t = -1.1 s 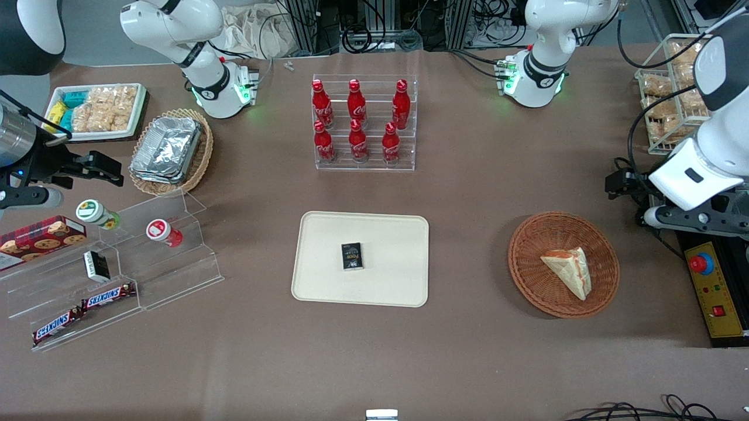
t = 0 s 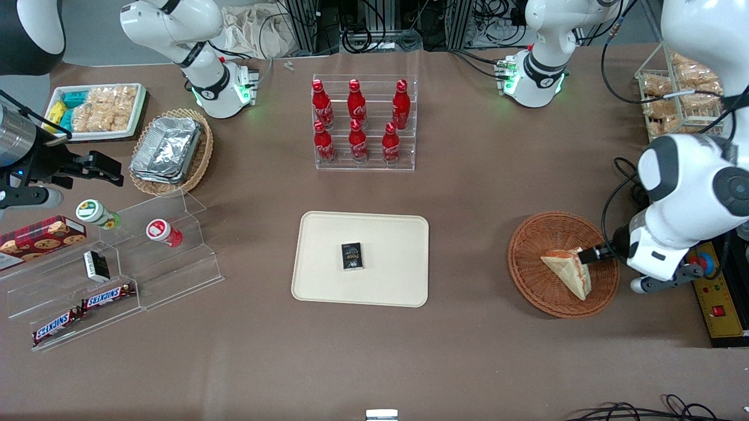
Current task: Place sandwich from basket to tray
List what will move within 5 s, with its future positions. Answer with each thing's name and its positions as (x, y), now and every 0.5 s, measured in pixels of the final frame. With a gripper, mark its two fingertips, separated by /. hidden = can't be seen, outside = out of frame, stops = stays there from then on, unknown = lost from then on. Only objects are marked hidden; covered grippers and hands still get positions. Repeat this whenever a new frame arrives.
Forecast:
triangular sandwich: (569, 270) (569, 270) (569, 270) (568, 272) (576, 262) (536, 253) (434, 258) (408, 257) (406, 257) hidden (406, 257)
gripper: (584, 268)/(617, 257) (572, 280)/(598, 262) (571, 274)/(595, 257) (561, 279)/(578, 266) (579, 271)/(589, 265) (546, 244)/(555, 242) (424, 253)/(432, 253) (404, 255)/(411, 256) (396, 257)/(417, 260) (423, 256)/(461, 257) (511, 238)/(555, 233)

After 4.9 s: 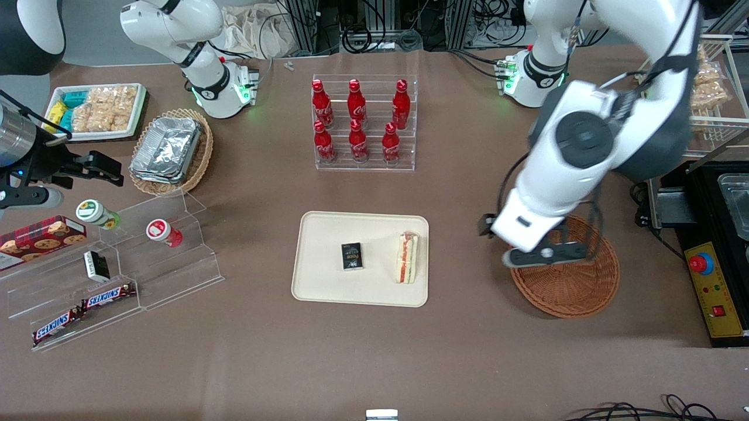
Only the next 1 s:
gripper: (493, 242)/(536, 237) (598, 234)/(641, 228) (608, 229)/(650, 224)

